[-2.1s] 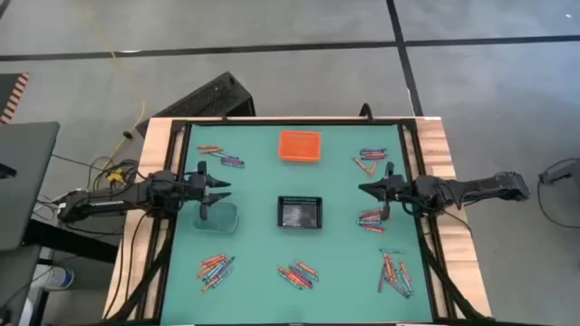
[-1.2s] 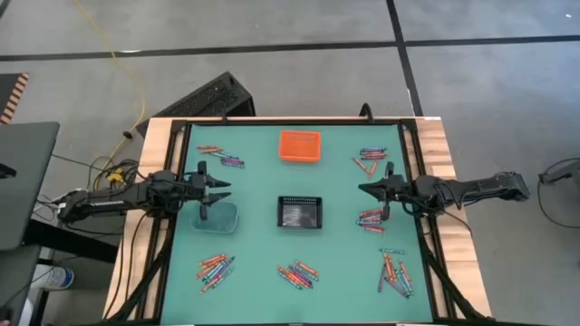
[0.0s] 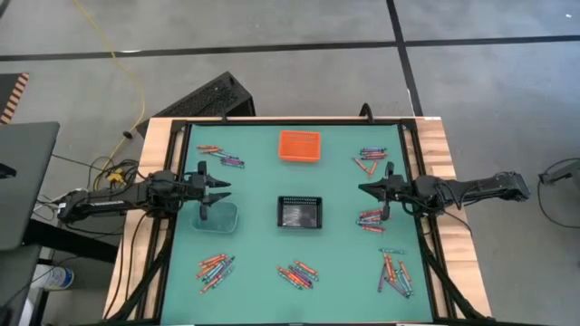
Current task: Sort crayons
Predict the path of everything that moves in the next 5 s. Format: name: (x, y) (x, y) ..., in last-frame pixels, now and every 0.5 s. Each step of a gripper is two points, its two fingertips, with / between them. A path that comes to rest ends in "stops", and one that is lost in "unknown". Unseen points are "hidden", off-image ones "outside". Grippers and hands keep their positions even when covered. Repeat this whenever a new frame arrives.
robot's right gripper: (359, 186)/(359, 186) (359, 186)/(359, 186) (359, 186)/(359, 186) (359, 186)/(359, 186) (359, 186)/(359, 186) (360, 183)/(360, 183) (362, 176)/(362, 176) (376, 222)/(376, 222) (388, 243)/(389, 240) (391, 254)/(395, 249) (398, 257)/(398, 250)

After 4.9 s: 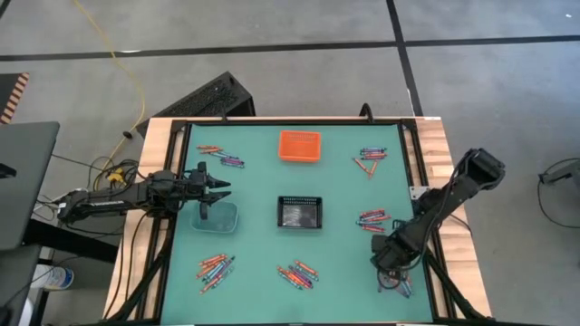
teal crayon: hidden hidden hidden hidden (302, 231) (252, 225) (227, 222) (224, 214) (220, 218) stops
robot's right gripper: (397, 257)/(398, 251) (394, 253)/(393, 247) (388, 245)/(388, 245) (362, 233)/(362, 233) (294, 232)/(294, 231) (245, 226)/(245, 225) (223, 222)/(223, 222) (227, 213)/(227, 209) (241, 220)/(241, 212) (307, 253)/(306, 244) (358, 286)/(356, 277)

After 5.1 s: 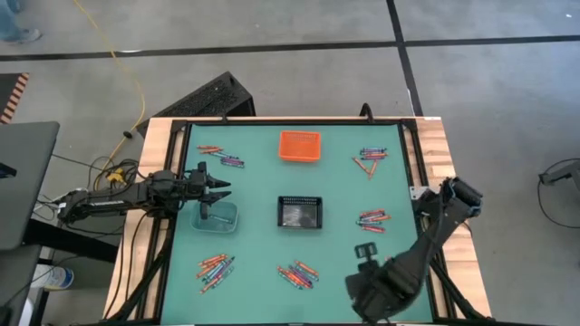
orange crayon: (379, 218) (379, 218) (379, 218) hidden hidden hidden hidden hidden hidden (297, 154) (297, 154)
orange crayon: (372, 211) (372, 211) (372, 211) hidden hidden (370, 201) (369, 196) (369, 189) (368, 183) stops
purple crayon: (372, 215) (372, 215) (372, 215) hidden hidden hidden hidden hidden (369, 190) stops
teal crayon: (372, 216) (372, 216) (372, 216) hidden hidden hidden hidden hidden (371, 198) stops
robot's right gripper: (366, 279)/(363, 270) (380, 244)/(381, 236) (390, 221)/(389, 214) (390, 219)/(391, 212) (392, 220)/(393, 215) (396, 219)/(396, 219) (376, 207)/(376, 207) (330, 169)/(330, 169) (310, 147)/(310, 146) (307, 145)/(308, 141) (330, 158)/(332, 153)

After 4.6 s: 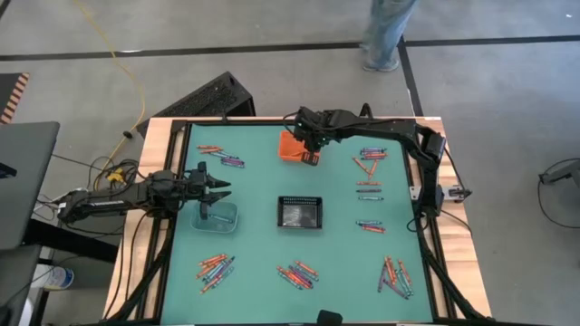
robot's right gripper: (308, 146)/(310, 141) (336, 159)/(338, 154) (359, 158)/(362, 154) (356, 164)/(358, 160) (353, 165)/(356, 161) (351, 159)/(352, 159) (326, 154)/(327, 153) (297, 138)/(297, 137) (295, 140)/(295, 140) (294, 141)/(295, 138) (281, 141)/(285, 134)

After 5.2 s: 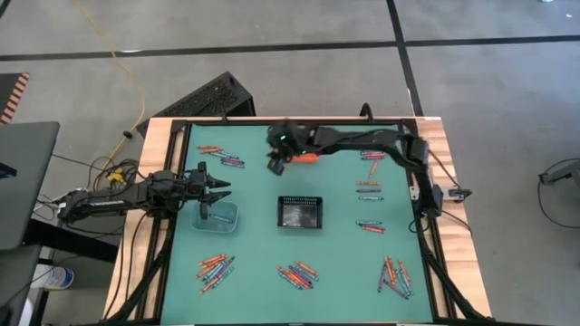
teal crayon: (233, 165) (233, 165) (233, 165) (232, 168) (232, 168) (233, 167) hidden hidden hidden (223, 226) (215, 226)
robot's right gripper: (266, 156)/(270, 148) (246, 164)/(249, 158) (237, 169)/(239, 162) (236, 170)/(238, 163) (239, 169)/(240, 164) (241, 168)/(241, 168) (241, 164)/(242, 164) (253, 185)/(253, 184) (255, 203)/(255, 203) (228, 225)/(228, 224) (218, 222)/(217, 222)

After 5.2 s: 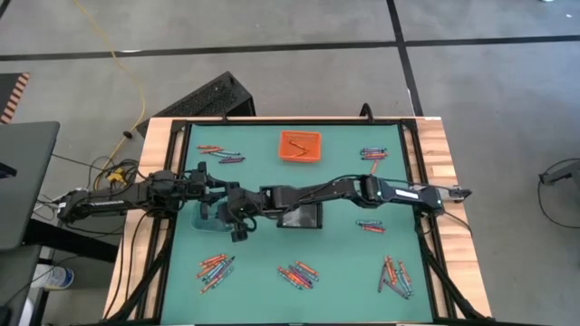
robot's right gripper: (217, 216)/(217, 215) (222, 216)/(221, 211) (242, 178)/(241, 173) (231, 166)/(233, 162) (234, 161)/(236, 157) (238, 163)/(240, 159) (237, 171)/(238, 167) (239, 171)/(238, 166) (230, 177)/(227, 165) (233, 181)/(229, 169) (233, 182)/(231, 170)

